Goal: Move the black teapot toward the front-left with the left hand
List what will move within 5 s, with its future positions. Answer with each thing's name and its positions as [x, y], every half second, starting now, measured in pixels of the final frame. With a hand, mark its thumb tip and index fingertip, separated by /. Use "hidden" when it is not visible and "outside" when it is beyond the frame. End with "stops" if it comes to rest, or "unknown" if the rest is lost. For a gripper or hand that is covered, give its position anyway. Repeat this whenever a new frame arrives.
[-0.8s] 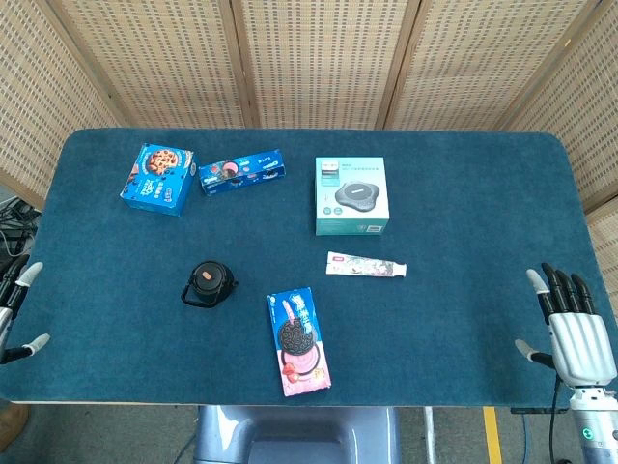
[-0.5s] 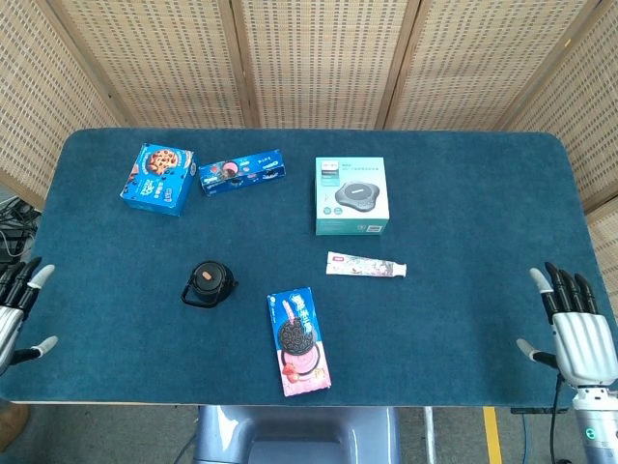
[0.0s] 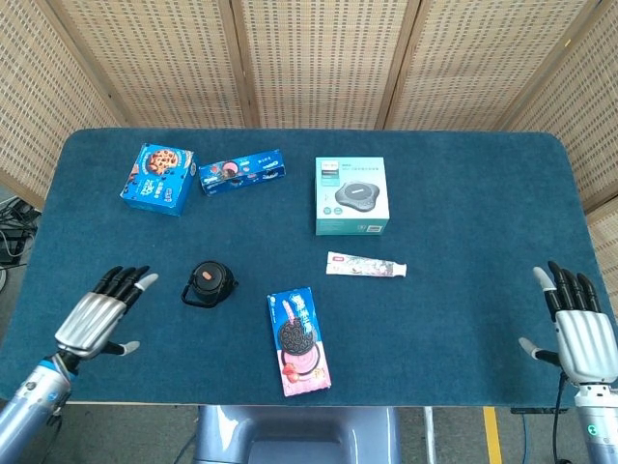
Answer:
black teapot: [210, 283] [210, 283] [210, 283] [210, 283] [214, 288] [214, 288] [214, 289] [209, 297] [197, 319] [190, 322] [191, 318]
left robot hand: [138, 343]/[156, 276] [178, 342]/[196, 290] [189, 343]/[205, 297] [195, 344]/[210, 301] [195, 345]/[206, 311] [193, 345]/[203, 318] [194, 344]/[201, 322] [195, 335]/[185, 323] [203, 339]/[177, 324] [205, 337]/[166, 325] [194, 309]/[166, 319]

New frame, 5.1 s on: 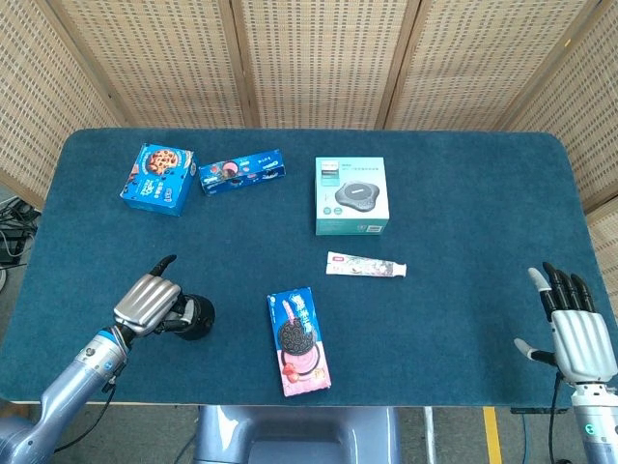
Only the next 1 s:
black teapot: [191, 317] [182, 315] [175, 315]
left robot hand: [191, 302]/[166, 318] [185, 296]/[164, 314] [181, 293]/[161, 311]

